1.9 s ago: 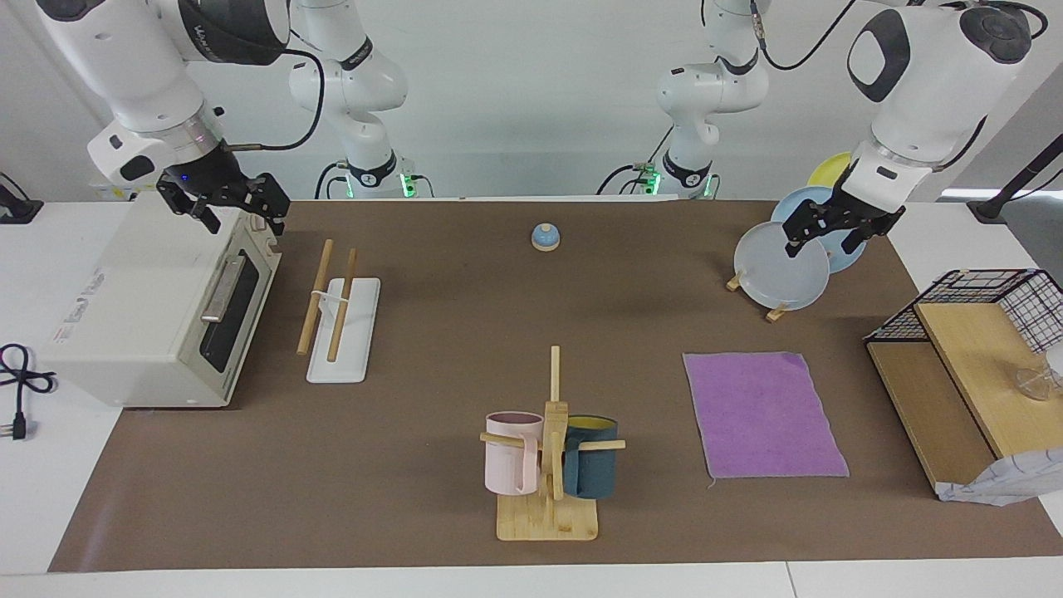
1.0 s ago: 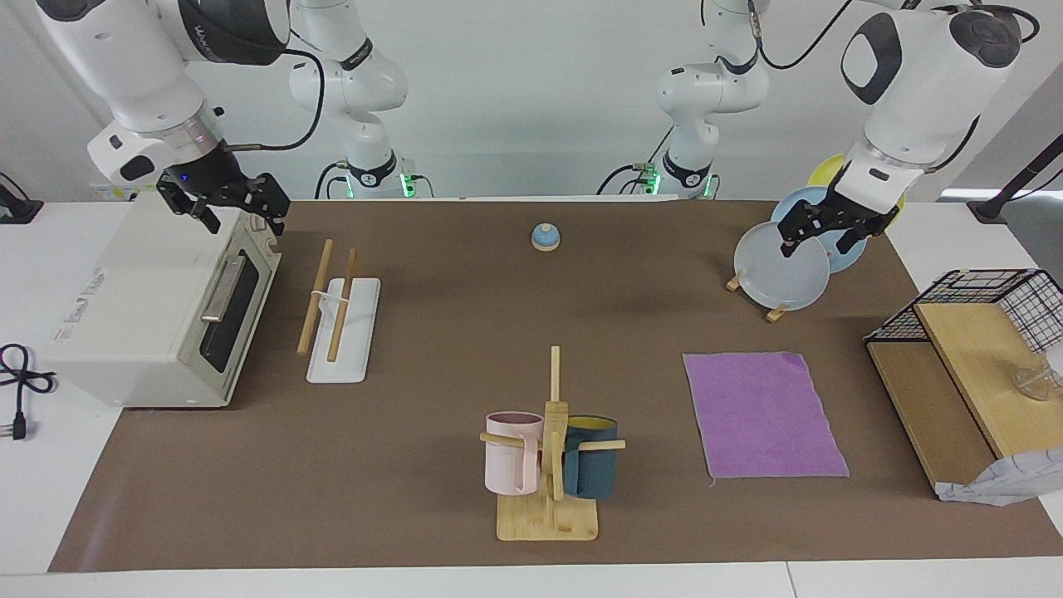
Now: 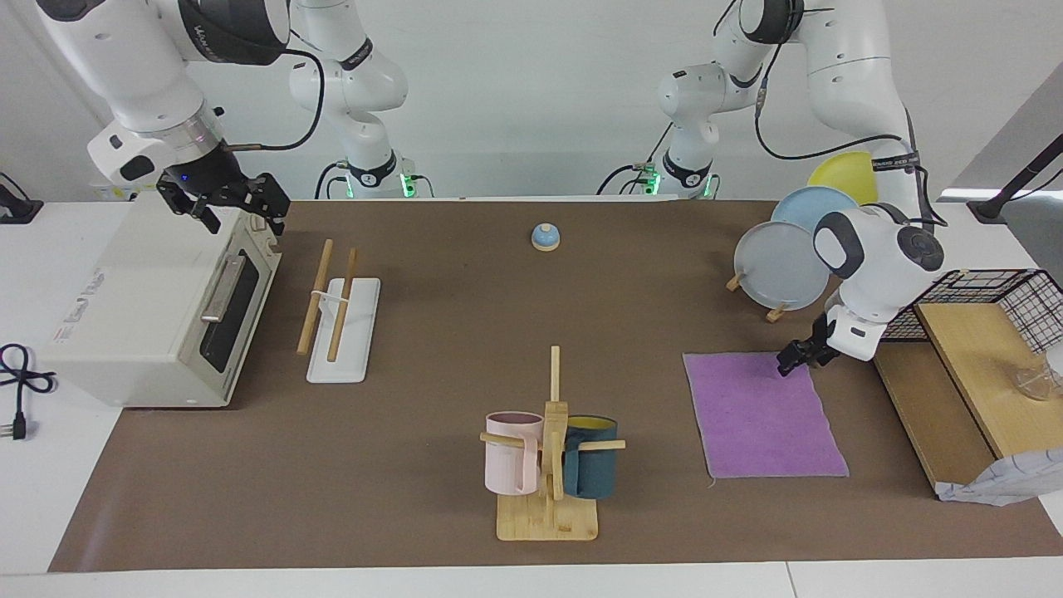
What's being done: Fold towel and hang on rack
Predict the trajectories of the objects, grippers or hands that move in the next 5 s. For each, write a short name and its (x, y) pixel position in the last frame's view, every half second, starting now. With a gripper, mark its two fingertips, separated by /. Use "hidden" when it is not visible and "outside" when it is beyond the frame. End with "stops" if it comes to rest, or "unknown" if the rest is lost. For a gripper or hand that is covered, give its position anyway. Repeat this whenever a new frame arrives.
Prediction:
purple and grey towel: (764, 414) (764, 414) (764, 414) (764, 414) (756, 412) (727, 405) (716, 405) stops
robot's left gripper: (785, 374)/(821, 364) (790, 373)/(817, 366) (795, 370)/(811, 365) (802, 366)/(803, 366) (801, 359)/(802, 359) (682, 347)/(683, 347) (681, 358)/(682, 359) (676, 358)/(705, 358) (702, 357)/(746, 357) (698, 359)/(732, 358) (698, 361)/(725, 360)
robot's right gripper: (218, 229)/(277, 231) (218, 229)/(277, 231) (218, 229)/(277, 231) (229, 231)/(288, 232) (322, 239)/(369, 245) (380, 238)/(412, 252) (410, 236)/(433, 255) (433, 232)/(450, 254) (470, 226)/(488, 249) (513, 222)/(529, 244) (523, 224)/(534, 247)

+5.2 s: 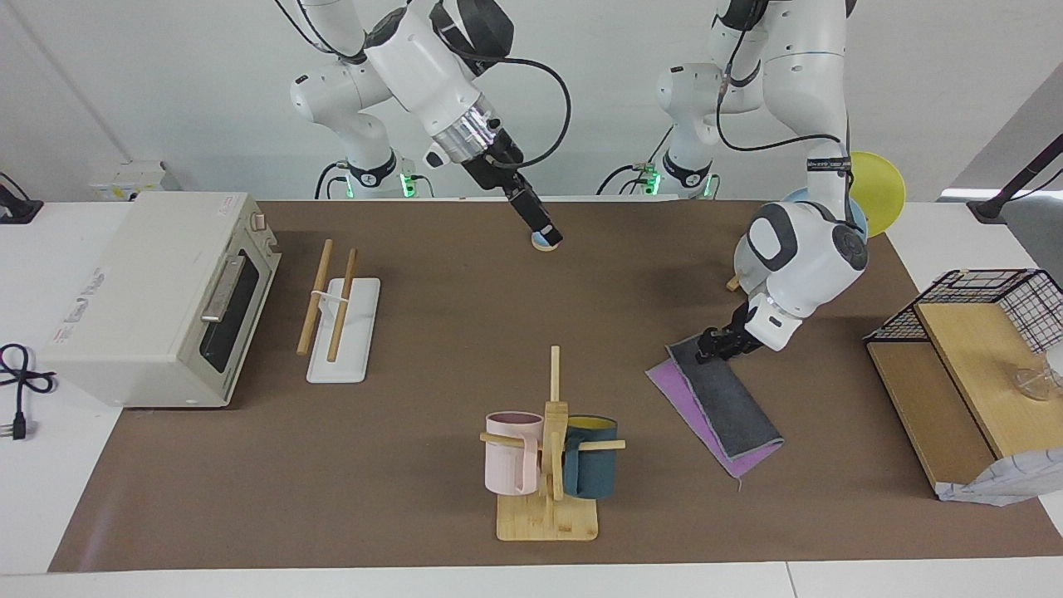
purple and grey towel: (718, 405) (718, 404) (718, 398) (703, 335) (669, 301) (637, 285) (621, 286) stops
robot's left gripper: (701, 363)/(720, 362) (710, 364)/(711, 364) (716, 355)/(716, 355) (711, 317)/(712, 317) (681, 282)/(681, 282) (638, 255)/(638, 254) stops
robot's right gripper: (546, 220)/(558, 242) (552, 222)/(564, 245) (551, 221)/(564, 244) (554, 224)/(563, 249) (583, 234)/(576, 266) (611, 239)/(603, 271) (616, 243)/(610, 274) (613, 229)/(614, 263) (602, 224)/(607, 258) (601, 241)/(603, 272) (609, 245)/(611, 275)

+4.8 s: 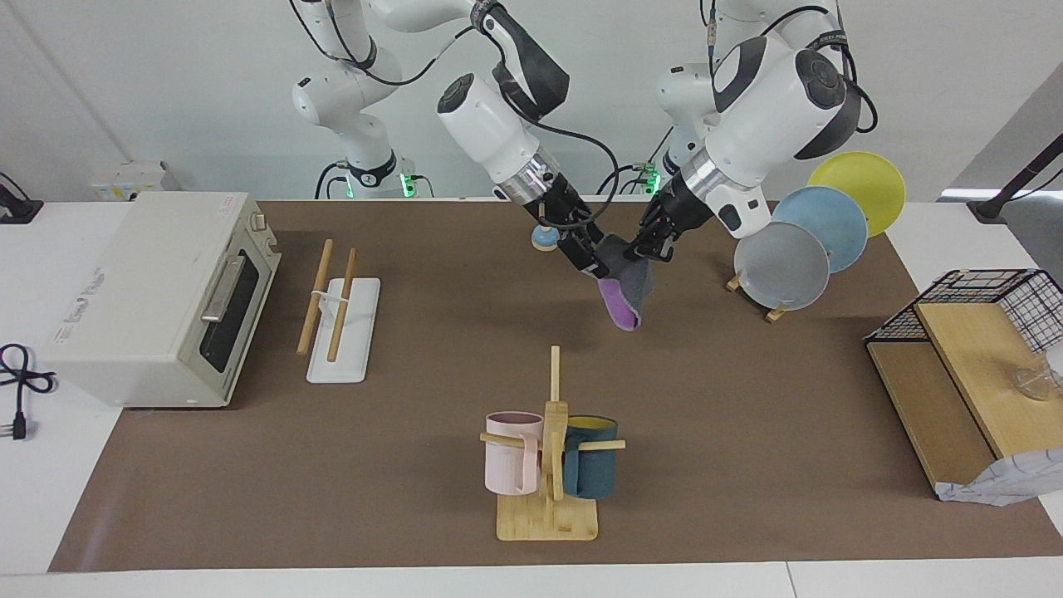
purple and grey towel: (623, 284) (620, 288) (621, 289) (617, 300) (528, 289) (426, 287) (374, 294) (329, 292) (310, 287) stops
robot's left gripper: (631, 257)/(631, 256) (630, 257)/(631, 256) (630, 257)/(630, 256) (628, 266)/(631, 246) (657, 280)/(667, 243) (735, 288)/(764, 267) (766, 280)/(816, 274) (770, 251)/(826, 248) (778, 240)/(833, 236) stops
robot's right gripper: (603, 244)/(605, 275) (616, 249)/(617, 274) (620, 265)/(620, 266) (620, 267)/(620, 267) (564, 259)/(565, 259) (429, 254)/(430, 255) (369, 265)/(370, 266) (309, 267)/(310, 267) (256, 257)/(257, 257) (266, 263)/(268, 263) (256, 259)/(267, 260)

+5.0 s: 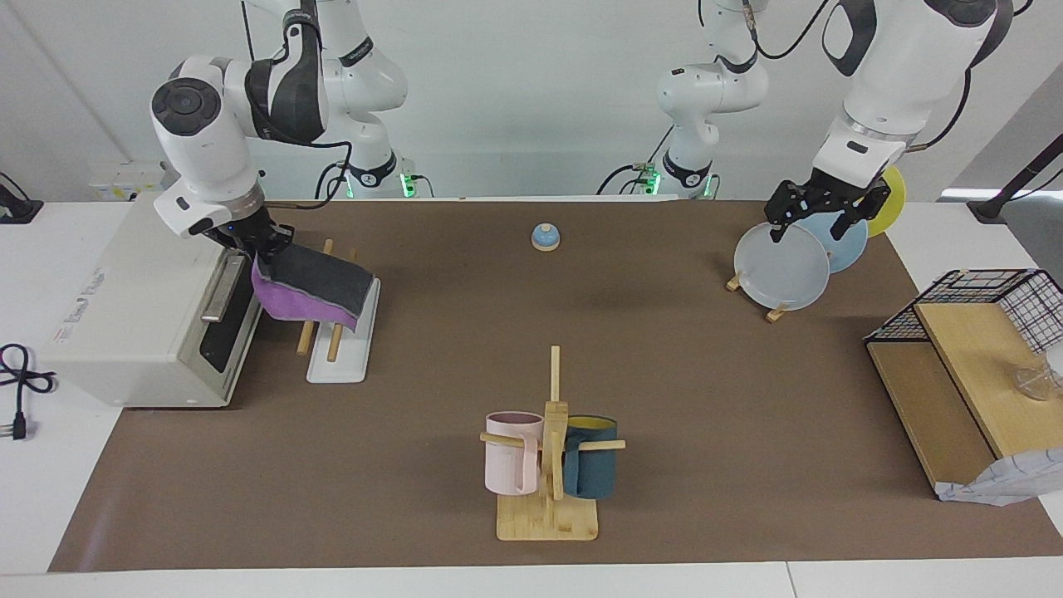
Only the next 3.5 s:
purple and grey towel: (311, 286) (334, 295) stops
robot's right gripper: (257, 259)/(266, 260) (242, 256)/(277, 259) (235, 247)/(290, 251) (229, 220)/(288, 223) (227, 228)/(288, 230) stops

